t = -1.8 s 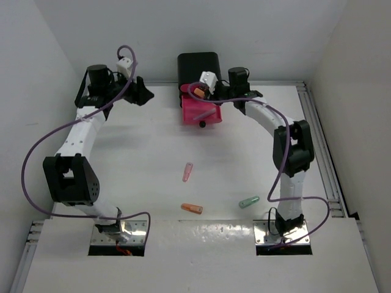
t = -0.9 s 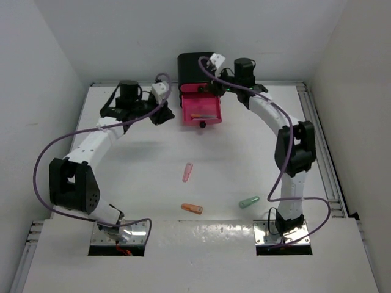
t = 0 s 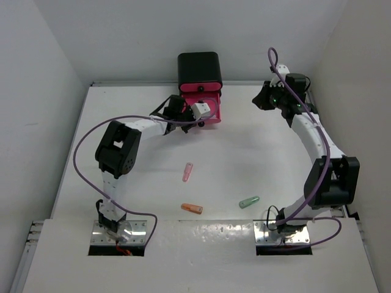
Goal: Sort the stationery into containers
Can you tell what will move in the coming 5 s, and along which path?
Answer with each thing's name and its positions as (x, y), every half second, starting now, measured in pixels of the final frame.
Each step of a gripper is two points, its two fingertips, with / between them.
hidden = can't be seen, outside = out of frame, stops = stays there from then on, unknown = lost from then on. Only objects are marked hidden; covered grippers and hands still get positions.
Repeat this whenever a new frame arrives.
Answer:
middle pink drawer: (202, 109) (203, 103) (203, 91) stops
left gripper: (187, 132)/(196, 126) (191, 127)/(200, 121) (194, 111)/(202, 104) (195, 107)/(203, 101) (189, 114)/(195, 107) (174, 116)/(179, 107) (137, 114)/(143, 107) (116, 120)/(122, 118) (117, 119)/(124, 117) (118, 116)/(125, 115) (119, 114)/(126, 113)
right gripper: (260, 109)/(252, 101) (260, 111)/(252, 104) (260, 112)/(252, 106) (259, 113)/(251, 107) (252, 115)/(243, 109) (236, 121)/(227, 115) (208, 126)/(208, 120) (200, 119)/(209, 114) (203, 115)/(209, 108) (203, 109)/(210, 102) (202, 104)/(208, 99)

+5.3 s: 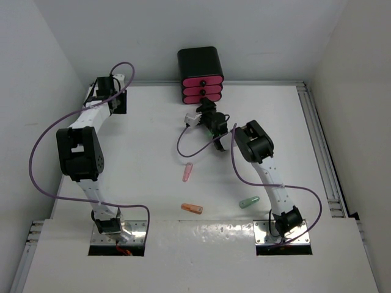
bottom pink drawer: (202, 99) (202, 99) (202, 99) (202, 99) (202, 99) (202, 99) (202, 102) (202, 107) (203, 112) stops
left gripper: (119, 114)/(126, 113) (119, 114)/(127, 113) (122, 114)/(130, 113) (125, 114)/(133, 113) (125, 114)/(133, 114) (125, 115)/(133, 114) (124, 116)/(132, 115) (123, 118)/(132, 118) (122, 121)/(132, 121) (124, 123)/(134, 122) (134, 133)/(143, 131)
right gripper: (200, 102)/(206, 98) (200, 101)/(206, 98) (200, 101)/(206, 98) (200, 100)/(205, 98) (200, 100)/(205, 97) (200, 101)/(205, 99) (200, 106)/(205, 104) (201, 115)/(205, 113) (202, 124)/(207, 122) (203, 124)/(209, 121) (210, 135)/(207, 127)

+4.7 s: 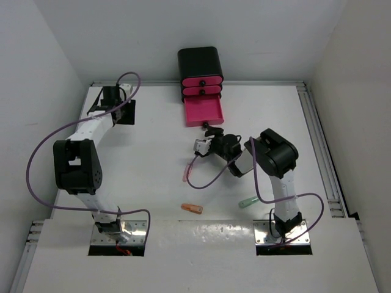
translucent pink stationery stick: (188, 172) (188, 172) (188, 172) hidden (192, 163) (196, 124) (199, 103) (200, 114) hidden hidden hidden
translucent green stationery stick: (249, 202) (249, 202) (249, 202) (249, 202) (249, 202) (249, 202) (249, 202) (249, 202) (248, 201) hidden (219, 135)
left gripper: (125, 124)/(134, 124) (142, 142)/(151, 138) (172, 172)/(182, 167) (184, 179)/(192, 174) (186, 171)/(192, 167) (188, 130)/(195, 126) (191, 107)/(199, 103) (186, 111)/(195, 108) (167, 117)/(176, 114) (151, 128)/(161, 125) (146, 140)/(157, 137)
right gripper: (206, 131)/(211, 126) (213, 140)/(203, 128) (240, 161)/(233, 151) (253, 174)/(247, 164) (256, 182)/(250, 172) (260, 193)/(250, 185) (263, 199)/(251, 194) (261, 201)/(249, 197) (254, 204)/(243, 199) (246, 200)/(237, 197) (226, 142)/(219, 137)

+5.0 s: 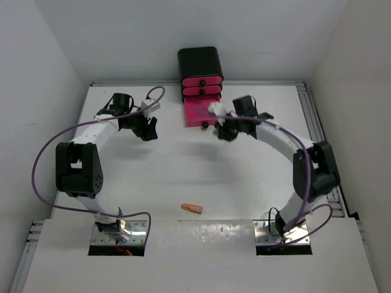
translucent green stationery stick: (219, 135) (208, 98) (210, 107) (212, 114) stops
translucent orange stationery stick: (192, 209) (192, 209) (192, 209) (192, 209) (192, 209) (193, 206) hidden hidden (193, 109) stops
left gripper: (146, 140)/(157, 137) (142, 149)/(155, 145) (153, 164)/(168, 165) (167, 186)/(182, 186) (182, 209)/(193, 201) (189, 208)/(197, 202) (192, 155)/(201, 151) (190, 105)/(198, 101) (191, 109)/(200, 106) (165, 92)/(176, 84) (149, 104)/(159, 96)
right gripper: (225, 140)/(219, 135) (212, 105)/(206, 98) (224, 107)/(218, 100) (239, 117)/(233, 110) (256, 136)/(250, 129) (261, 141)/(255, 133) (262, 140)/(256, 133) (260, 130)/(254, 124) (250, 126)/(245, 117) (230, 120)/(224, 113) (219, 128)/(218, 122)

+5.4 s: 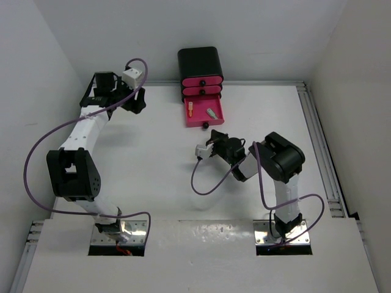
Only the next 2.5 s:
bottom pink drawer: (203, 112) (203, 112) (203, 111) (203, 107) (202, 103) (201, 99)
translucent green stationery stick: (212, 114) (212, 114) (212, 113) (211, 108) (209, 99) hidden
right gripper: (209, 136)/(213, 129) (208, 133)/(213, 127) (206, 130)/(211, 125) (204, 122)/(209, 118) (205, 113)/(210, 108) (204, 106)/(209, 102)

